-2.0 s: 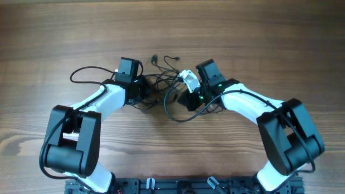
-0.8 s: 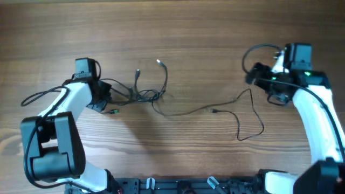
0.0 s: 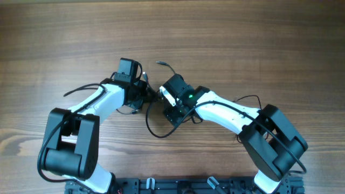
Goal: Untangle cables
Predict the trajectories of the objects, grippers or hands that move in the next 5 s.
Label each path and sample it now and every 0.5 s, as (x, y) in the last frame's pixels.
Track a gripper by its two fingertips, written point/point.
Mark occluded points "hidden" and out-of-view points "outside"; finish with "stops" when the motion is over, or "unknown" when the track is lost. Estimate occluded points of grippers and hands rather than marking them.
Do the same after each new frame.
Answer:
thin black cable: (221, 112) (225, 112) (226, 112) (225, 113) (224, 113) (229, 120) (237, 129) (237, 124) (242, 108) (259, 81) (336, 80)
long black looped cable: (159, 99) (161, 101) (157, 101) (152, 101) (147, 100) (143, 102) (139, 105) stops
thick black cable: (157, 91) (158, 92) (157, 93) (154, 93) (151, 94) (149, 95) stops
robot's left gripper: (146, 96)/(146, 96) (152, 100)/(152, 100) (149, 102)/(149, 102) (142, 93)/(142, 93) (134, 93)/(134, 92) (114, 105)/(114, 104) (112, 111)/(113, 106) (112, 113)/(113, 105) (112, 113)/(113, 105) (112, 116)/(113, 101) (111, 122)/(114, 96)
robot's right gripper: (169, 117)/(183, 104) (173, 116)/(173, 115) (166, 116)/(184, 100) (147, 116)/(168, 109) (156, 107)/(158, 106) (214, 89)/(215, 89) (227, 102)/(252, 116) (231, 122)/(248, 145) (233, 115)/(239, 128) (280, 70)/(280, 70) outside

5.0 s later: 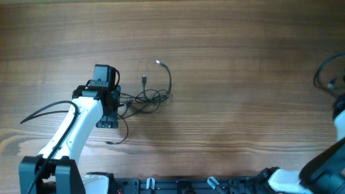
thin black cable: (335, 82) (339, 61) stops
long black looped cable: (139, 105) (140, 104) (145, 95) (150, 78) (153, 80) (208, 60) (210, 66) (212, 67) (237, 73) (245, 81) (214, 76)
thick black cable: (147, 97) (147, 97) (147, 94) (144, 84) (140, 86) (171, 73) (180, 79) (189, 82) (186, 91) (159, 95) (150, 92)
robot's left gripper: (111, 122)/(114, 96) (111, 122)/(114, 96) (160, 81)/(160, 81) (167, 46)/(167, 46) (163, 49)/(163, 49) (141, 85)/(161, 72) (162, 102)/(171, 91) (180, 99)/(186, 86) (172, 111)/(172, 111) (135, 104)/(136, 104) (124, 81)/(124, 81)
robot's right gripper: outside outside (259, 50)/(278, 62) (186, 95)/(194, 79) (156, 70)/(167, 54) (203, 41)/(203, 41) (203, 53)/(203, 53) (202, 58)/(203, 58) (240, 66)/(241, 66) (276, 62)/(276, 62) (223, 74)/(244, 79)

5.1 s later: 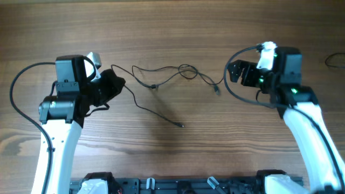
long black looped cable: (208, 75) (201, 73) (199, 73) (234, 67) (240, 65) (271, 41) (298, 22) (285, 23) stops
thick black cable: (148, 92) (150, 91) (151, 91) (120, 93) (108, 102) (124, 109) (145, 101) (169, 84) (164, 83) (170, 84) (182, 84)
robot's left gripper: (124, 81)/(124, 81) (128, 80)/(128, 80) (131, 80)/(131, 80) (104, 79)/(104, 79) (46, 110)/(46, 110) (109, 88)/(109, 88) (131, 85)/(131, 85) (184, 56)/(185, 56) (103, 92)/(121, 72) (91, 108)/(99, 83) (91, 110)/(99, 85)
robot's right gripper: (229, 66)/(252, 69) (193, 80)/(209, 73) (179, 83)/(191, 75) (261, 40)/(261, 40) (275, 49)/(276, 49) outside (302, 11)/(304, 11) (295, 6)/(321, 16) (187, 55)/(209, 60) (150, 112)/(166, 95) (175, 110)/(176, 110)

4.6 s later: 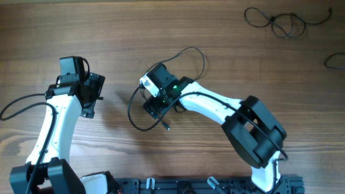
thick black cable: (172, 84) (185, 84) (191, 84) (236, 64) (278, 68) (283, 81) stops
robot's right gripper: (147, 110)/(162, 92) (189, 114)/(189, 114) (170, 96)/(192, 88) (210, 72)/(210, 72) (286, 59)/(286, 59) (258, 76)/(270, 91) (296, 81)/(325, 102) (289, 117)/(320, 138) (289, 117)/(320, 138) (296, 133)/(326, 153) (297, 158)/(327, 173)

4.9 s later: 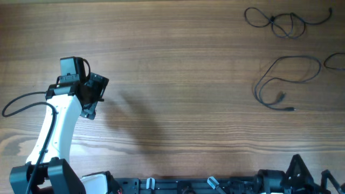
robot's left gripper: (93, 109)/(104, 85) (93, 109)/(104, 85) (93, 109)/(104, 85) (93, 109)/(104, 85) (93, 109)/(104, 85) (93, 109)/(104, 85) (93, 109)/(104, 85) (90, 110)/(101, 86) (87, 84)/(107, 67) (72, 127)/(103, 122) (80, 146)/(109, 139)
robot's right gripper: (297, 155)/(327, 171) (299, 168)/(329, 182) (289, 144)/(331, 146) (249, 100)/(281, 93) (242, 102)/(271, 97) stops

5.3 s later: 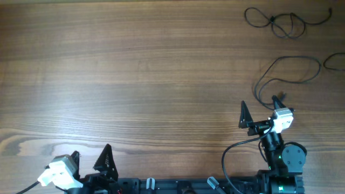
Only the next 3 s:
robot's left gripper: (79, 150)/(108, 145) (70, 131)/(101, 128) (84, 102)/(107, 97) (88, 103)/(112, 99) (90, 105)/(114, 101) (99, 102)/(127, 105) (98, 101)/(127, 105)

